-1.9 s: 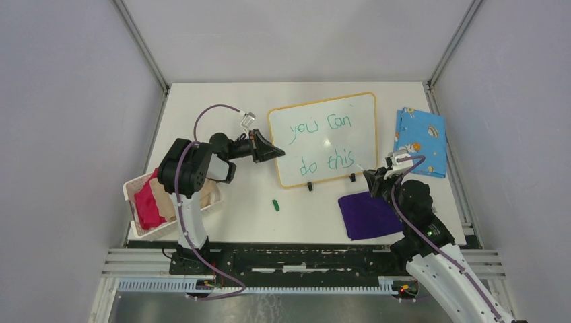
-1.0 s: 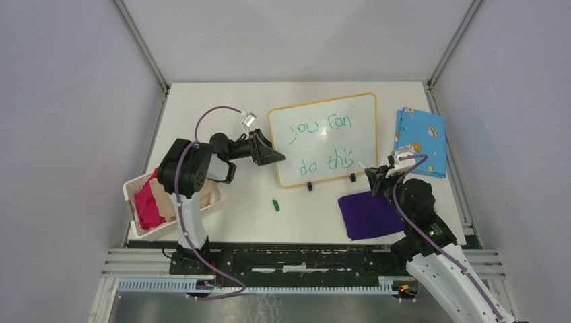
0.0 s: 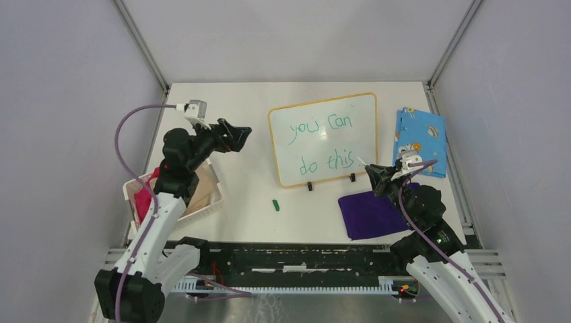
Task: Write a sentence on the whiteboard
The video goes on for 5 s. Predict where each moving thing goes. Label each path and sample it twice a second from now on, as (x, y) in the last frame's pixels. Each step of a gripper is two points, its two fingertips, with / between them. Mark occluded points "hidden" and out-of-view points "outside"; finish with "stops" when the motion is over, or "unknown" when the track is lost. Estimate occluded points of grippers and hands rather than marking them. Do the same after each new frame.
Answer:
robot's left gripper: (229, 126)/(249, 128) (204, 152)/(227, 144) (226, 179)/(248, 173) (257, 193)/(283, 193) (257, 201)/(282, 200) (262, 208)/(286, 207) (262, 207)/(285, 205) (262, 206)/(282, 202) (265, 207)/(280, 205) (267, 207)/(276, 206) (259, 206)/(274, 204)

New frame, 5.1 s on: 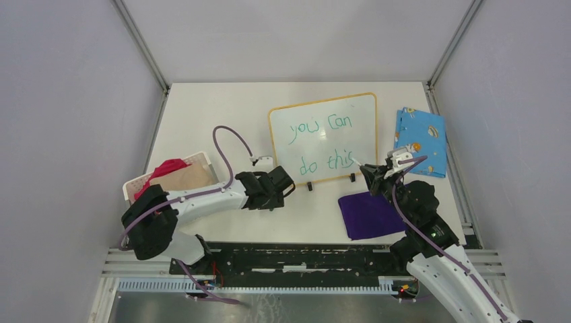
white marker: (361, 166) (362, 162) (363, 162) (365, 162) (367, 163) (367, 163) (367, 163) (367, 163) (367, 163) (368, 163) (361, 149)
robot's left gripper: (258, 203)/(276, 201) (253, 173)/(280, 173) (237, 165)/(263, 167) (251, 180)/(276, 186) (263, 196)/(282, 203) (265, 204)/(278, 210) (268, 198)/(279, 201) (270, 200)/(279, 203) (269, 203)/(275, 205) (271, 206)/(271, 206) (270, 173)/(270, 173)
robot's right gripper: (361, 166)/(363, 165) (363, 162)/(365, 161) (363, 162)/(365, 161) (366, 162)/(368, 161) (367, 163)/(369, 162) (367, 163)/(369, 162) (367, 163)/(369, 162) (367, 163)/(369, 162) (368, 163)/(370, 162) (368, 163)/(370, 162) (362, 153)/(365, 152)

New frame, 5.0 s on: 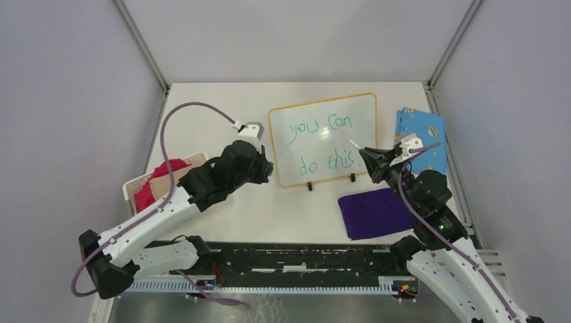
green marker cap: hidden (270, 114) (261, 102) (259, 101) (260, 104) (262, 107) (264, 109) (267, 111) (269, 114) (271, 114) (274, 111)
white marker: (361, 149) (324, 135) (306, 144) (296, 144) (290, 140) (285, 137) (285, 137) (285, 136) (285, 135) (283, 132) (286, 129)
robot's left gripper: (270, 166)/(270, 166) (270, 112)/(270, 112) (260, 97)/(260, 97) (252, 97)/(252, 97) (255, 100)/(255, 100) (261, 104)/(261, 104) (264, 106)/(264, 106) (266, 108)/(266, 108) (268, 112)/(268, 112) (271, 112)/(271, 112) (276, 110)/(276, 110)
robot's right gripper: (360, 149)/(362, 148) (327, 135)/(329, 133) (306, 151)/(308, 149) (292, 146)/(295, 144) (290, 143)/(293, 141) (287, 142)/(289, 140) (287, 140)/(290, 138) (288, 140)/(291, 138) (287, 138)/(289, 136) (284, 131)/(287, 129) (287, 129)/(290, 127)

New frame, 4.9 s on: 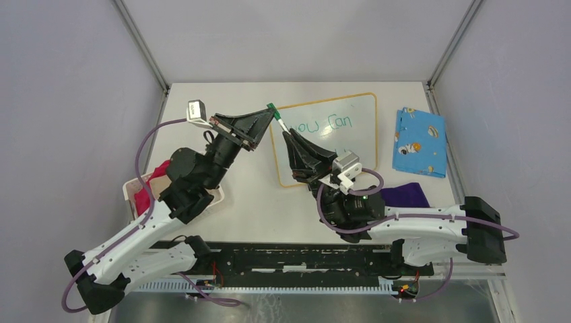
green marker cap: (274, 112) (277, 111) (274, 109) (267, 112) (269, 124) (266, 136) (268, 135) (277, 126) (286, 137) (288, 159) (291, 183)
white marker: (285, 129) (288, 128) (287, 127) (281, 130) (284, 139) (282, 150) (284, 148) (292, 142) (300, 149) (302, 170) (302, 192)
robot's left gripper: (275, 110)/(275, 110) (280, 111)/(280, 111) (280, 110)/(280, 110) (282, 129)/(281, 129) (281, 137)/(283, 137) (270, 132)/(272, 132) (271, 131)/(272, 131) (288, 128)/(288, 128) (266, 153)/(275, 152) (225, 163)/(243, 160) (235, 174)/(258, 174)
robot's right gripper: (287, 129)/(289, 128) (290, 128)/(292, 127) (288, 126)/(291, 124) (283, 129)/(286, 127) (286, 143)/(289, 140) (284, 152)/(286, 150) (286, 151)/(288, 149) (292, 143)/(294, 140) (300, 152)/(302, 149) (298, 189)/(299, 187) (297, 208)/(299, 207)

